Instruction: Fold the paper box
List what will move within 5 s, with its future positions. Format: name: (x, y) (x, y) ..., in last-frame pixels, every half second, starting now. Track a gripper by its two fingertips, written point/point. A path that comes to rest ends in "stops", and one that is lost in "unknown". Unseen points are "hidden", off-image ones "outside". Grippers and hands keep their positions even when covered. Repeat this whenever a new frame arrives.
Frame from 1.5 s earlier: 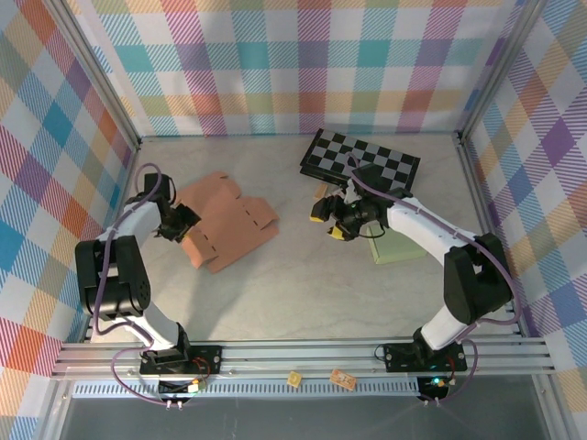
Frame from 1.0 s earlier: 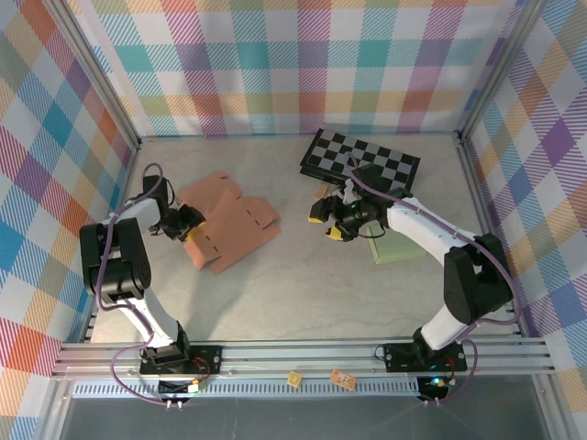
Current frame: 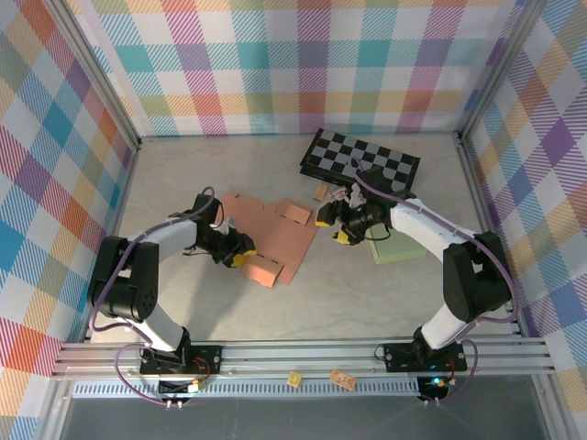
salmon paper box: (267, 236) (270, 236) (273, 236) (274, 217) (276, 210) (276, 208) (277, 205) (301, 209) (331, 215) (349, 224) (327, 240)
robot's left gripper: (246, 260)/(254, 253) (251, 264)/(257, 259) (258, 257)/(258, 257) (263, 230)/(263, 230) (264, 220)/(264, 220) (264, 220)/(264, 220) (263, 222)/(264, 217) (252, 189)/(257, 178) (252, 192)/(258, 182) (253, 199)/(260, 190) (263, 220)/(275, 215)
robot's right gripper: (317, 224)/(332, 237) (317, 226)/(333, 239) (318, 228)/(334, 241) (317, 225)/(331, 242) (308, 216)/(315, 236) (306, 206)/(308, 217) (305, 203)/(305, 204) (310, 167)/(310, 167) (344, 158)/(344, 159) (343, 191)/(343, 191) (310, 201)/(310, 201)

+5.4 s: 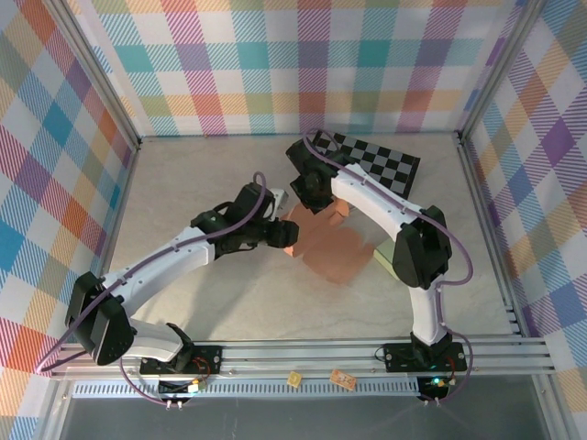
salmon paper box: (327, 239) (327, 239) (322, 238) (314, 236) (315, 233) (313, 229) (310, 221) (304, 214) stops
robot's left gripper: (278, 229)/(294, 233) (273, 233)/(288, 237) (271, 225)/(271, 225) (266, 213)/(267, 213) (266, 213)/(266, 213) (266, 213)/(266, 213) (253, 199)/(272, 200) (275, 180)/(284, 169) (274, 188)/(283, 176) (278, 194)/(286, 182) (282, 185)/(285, 178)
robot's right gripper: (307, 200)/(307, 200) (307, 199)/(308, 200) (302, 193)/(307, 202) (298, 191)/(309, 212) (302, 182)/(307, 196) (306, 186)/(307, 190) (306, 184)/(306, 184) (302, 179)/(303, 179) stops

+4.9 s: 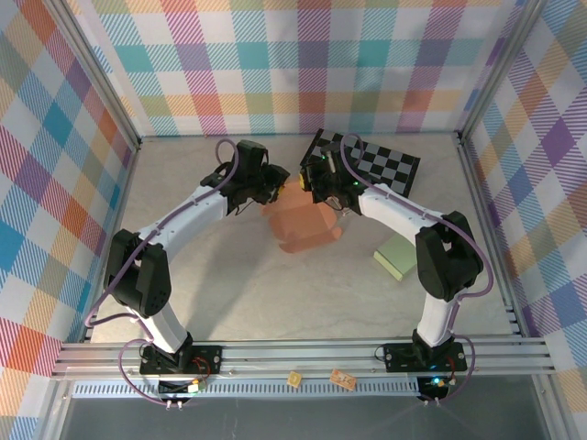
salmon paper box: (300, 212) (299, 213) (299, 214) (301, 211) (302, 208) (304, 205) (306, 200) (308, 194) (308, 195) (308, 197) (310, 202)
robot's left gripper: (282, 186)/(286, 178) (284, 186)/(285, 183) (279, 185)/(279, 184) (277, 185)/(277, 184) (256, 181)/(262, 167) (246, 218)/(247, 215) (268, 195)/(268, 191) (269, 187)/(269, 182) (277, 190)/(276, 185) (279, 190)/(281, 184) (279, 203)/(284, 196)
robot's right gripper: (300, 179)/(300, 179) (302, 180)/(302, 182) (301, 180)/(302, 187) (299, 178)/(300, 181) (302, 174)/(302, 175) (310, 171)/(310, 171) (320, 159)/(320, 160) (321, 161)/(321, 161) stops

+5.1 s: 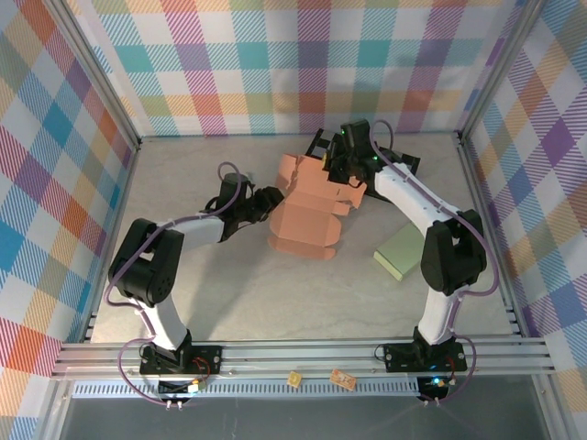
salmon paper box: (310, 203) (311, 206) (290, 214) (291, 221) (293, 219) (292, 218) (290, 214) (291, 214) (291, 214) (292, 213) (293, 210)
robot's left gripper: (277, 204)/(283, 197) (257, 222)/(266, 215) (224, 221)/(232, 214) (231, 218)/(237, 215) (243, 219)/(251, 218) (252, 222)/(261, 222) (254, 223)/(262, 223) (258, 224)/(266, 225) (259, 223)/(269, 224) (259, 217)/(269, 217) (260, 214)/(268, 213)
robot's right gripper: (324, 163)/(324, 163) (317, 172)/(317, 173) (290, 179)/(290, 179) (280, 188)/(280, 188) (279, 188)/(279, 188) (278, 189)/(278, 189) (276, 188)/(276, 188) (275, 192)/(275, 192) (275, 192)/(275, 193) (277, 189)/(277, 190) (278, 187)/(278, 187)

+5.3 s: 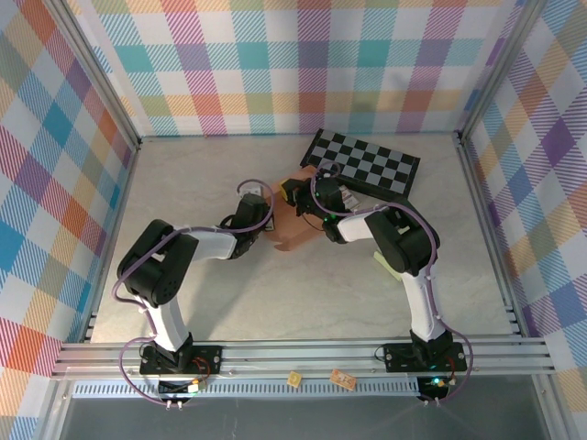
robot's left gripper: (261, 211)/(268, 211) (263, 209)/(265, 209) (263, 207)/(264, 207) (265, 207)/(265, 207) (268, 199)/(268, 199) (261, 208)/(262, 208) stops
robot's right gripper: (279, 185)/(279, 186) (281, 183)/(281, 184) (279, 183)/(280, 191) (285, 168)/(291, 187) (314, 142)/(324, 160) (317, 163)/(329, 178) (317, 182)/(329, 194) (316, 189)/(329, 200) (316, 185)/(326, 192) (304, 189)/(315, 195) (304, 189)/(315, 194)

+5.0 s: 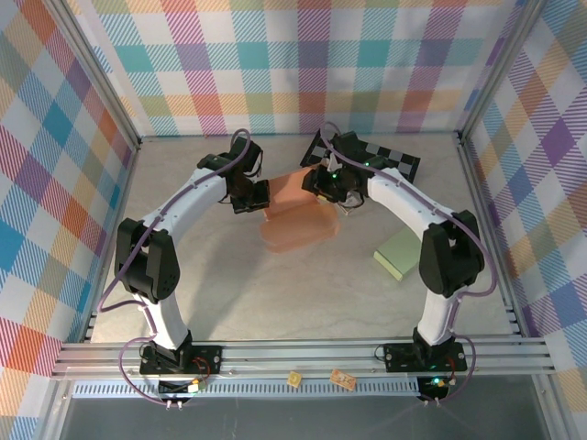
salmon paper box: (298, 206) (300, 205) (301, 206) (301, 206) (306, 203) (310, 198) (315, 194) (314, 195) (310, 196) (310, 197) (315, 200)
robot's left gripper: (264, 207)/(264, 207) (264, 208)/(264, 207) (265, 208)/(265, 208) (265, 208)/(265, 208) (269, 202)/(270, 202) (284, 202)/(284, 202) (291, 194)/(291, 194) (290, 197)/(290, 197) stops
robot's right gripper: (304, 189)/(314, 194) (301, 142)/(313, 149) (303, 166)/(317, 172) (296, 168)/(310, 175) (316, 152)/(330, 157) (370, 161)/(376, 168) (360, 170)/(364, 176) (348, 170)/(352, 174) (335, 175)/(341, 177) (330, 183)/(340, 183) (334, 185)/(340, 184)

